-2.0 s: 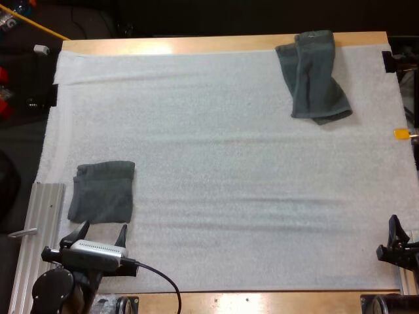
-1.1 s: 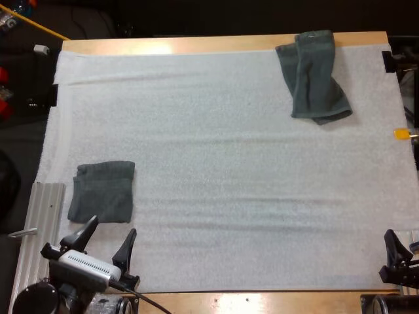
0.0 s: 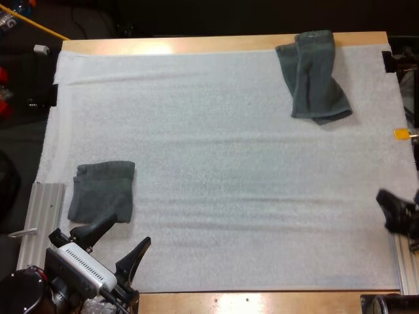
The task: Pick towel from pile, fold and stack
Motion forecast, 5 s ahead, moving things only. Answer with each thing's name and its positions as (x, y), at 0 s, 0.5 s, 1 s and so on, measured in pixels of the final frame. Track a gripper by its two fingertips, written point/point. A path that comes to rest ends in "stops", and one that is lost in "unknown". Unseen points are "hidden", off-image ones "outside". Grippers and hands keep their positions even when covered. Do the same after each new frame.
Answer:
dark gray towel: (313, 78) (313, 78) (313, 78) (313, 78) (313, 78) (311, 79) (307, 94) (306, 148) (290, 168) (274, 188) (261, 198)
robot's left gripper: (116, 222)/(146, 242) (116, 222)/(146, 242) (116, 222)/(146, 242) (116, 222)/(146, 242) (123, 226)/(150, 246) (123, 226)/(150, 247) (123, 226)/(150, 247) (124, 232)/(151, 251) (129, 238)/(154, 258) stops
robot's right gripper: (381, 196)/outside (367, 144)/(403, 141) (350, 112)/(381, 116) (338, 105)/(362, 116) (333, 97)/(353, 111) (335, 104)/(338, 106) (327, 80)/(327, 80) (320, 124)/(320, 123) (287, 161)/(288, 161) (257, 171)/(274, 161) (274, 193)/(300, 177)

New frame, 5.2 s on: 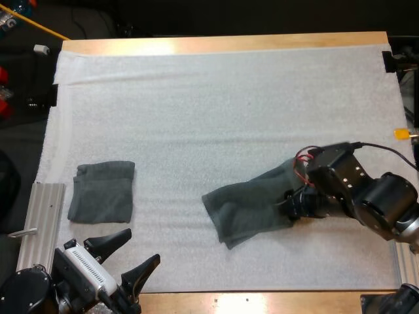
dark gray towel: (257, 202) (257, 202) (255, 202) (254, 203) (254, 192) (257, 164) (259, 167) (261, 192) (263, 211) stops
robot's left gripper: (131, 239)/(155, 260) (131, 239)/(155, 260) (131, 239)/(155, 260) (131, 239)/(155, 260) (131, 239)/(155, 260) (131, 239)/(155, 260) (131, 239)/(156, 260) (131, 239)/(156, 260) (131, 243)/(156, 264) (132, 249)/(156, 268) (132, 250)/(156, 269)
robot's right gripper: (281, 202)/(306, 187) (283, 222)/(308, 212) (281, 220)/(299, 214) (289, 215)/(289, 215) (281, 169)/(281, 168) (286, 125)/(286, 125) (273, 188)/(274, 187) (258, 196)/(288, 174) (297, 181)/(328, 169) (317, 182)/(330, 179) (308, 190)/(320, 188)

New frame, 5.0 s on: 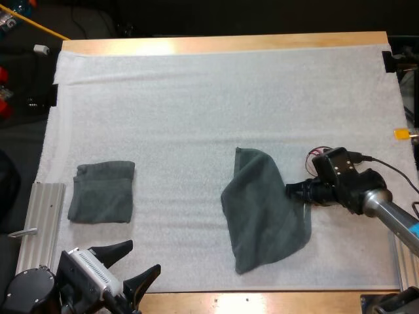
dark gray towel: (263, 211) (268, 210) (274, 209) (279, 208) (280, 208) (280, 208) (280, 208) (280, 209) (281, 202) (282, 184) (285, 154)
robot's left gripper: (132, 250)/(156, 269) (132, 250)/(156, 269) (135, 247)/(159, 267) (174, 193)/(197, 214) (217, 151)/(238, 165) (240, 138)/(259, 149) (255, 137)/(274, 150) (259, 149)/(275, 163) (261, 156)/(262, 157) (259, 122)/(260, 123) (219, 127)/(219, 127)
robot's right gripper: (308, 190)/(320, 188) (305, 192)/(316, 190) (322, 187)/(323, 186) (351, 188)/(352, 187) (353, 191)/(354, 191) (353, 192)/(354, 192) (354, 192)/(354, 192) (352, 192)/(353, 192) (343, 197)/(344, 197) (353, 167)/(354, 167) (364, 151)/(366, 151)

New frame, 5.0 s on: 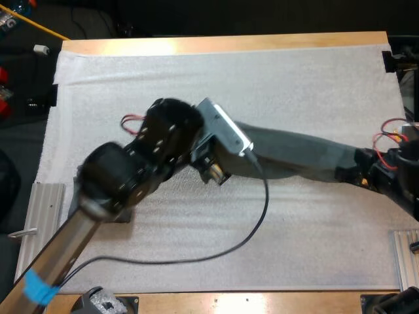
dark gray towel: (285, 154) (275, 224) (263, 234) (244, 192) stops
robot's left gripper: (219, 127)/(219, 127) (215, 192)/(215, 193) (213, 182)/(213, 183) (203, 137)/(204, 137) (210, 130)/(212, 131) (195, 134)/(212, 143) (170, 163)/(187, 172) (139, 215)/(158, 226) (130, 237)/(149, 248) (134, 240)/(152, 250) (135, 240)/(153, 251)
robot's right gripper: (364, 151)/(366, 151) (356, 199)/(357, 198) (321, 189)/(322, 188) (302, 140)/(303, 140) (294, 126)/(303, 125) (290, 138)/(320, 134) (299, 175)/(330, 165) (301, 229)/(332, 214) (307, 247)/(339, 236) (291, 240)/(317, 244) (296, 244)/(313, 251)

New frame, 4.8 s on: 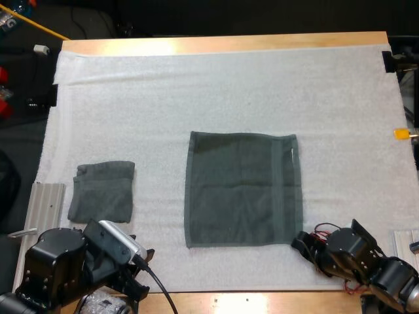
robot's left gripper: (134, 240)/(153, 251) (135, 240)/(153, 251) (135, 240)/(153, 251) (135, 241)/(153, 252) (151, 226)/(168, 236) (176, 228)/(192, 231) (194, 232)/(209, 240) (196, 232)/(209, 244) (203, 234)/(207, 238) (204, 234)/(205, 235) (196, 243)/(197, 244)
robot's right gripper: (295, 243)/(312, 249) (295, 238)/(310, 247) (289, 231)/(304, 240) (295, 234)/(296, 235) (296, 233)/(297, 233) (300, 236)/(301, 236) (300, 236)/(301, 236) (300, 236)/(301, 236) (300, 236)/(301, 236) (298, 235)/(299, 235) (303, 228)/(304, 228)

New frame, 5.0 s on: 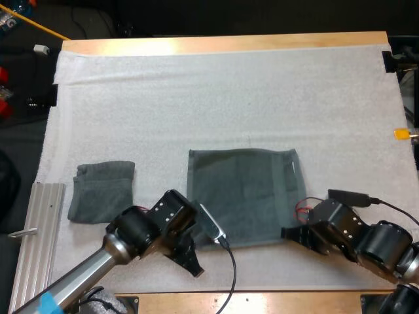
dark gray towel: (245, 198) (244, 213) (244, 199) (244, 193) stops
robot's left gripper: (196, 243)/(197, 244) (198, 245)/(198, 246) (199, 205)/(200, 206) (201, 187)/(201, 188) (200, 182)/(202, 182) (193, 176)/(211, 182) (193, 178)/(211, 184) (184, 181)/(203, 188) (172, 209)/(190, 216) (160, 238)/(183, 248) (162, 238)/(184, 247)
robot's right gripper: (303, 228)/(304, 228) (296, 243)/(297, 243) (296, 201)/(297, 201) (295, 194)/(296, 194) (295, 192)/(296, 192) (271, 167)/(290, 175) (272, 139)/(288, 147) (280, 158)/(299, 159) (313, 195)/(336, 189) (332, 209)/(357, 203) (328, 194)/(354, 189)

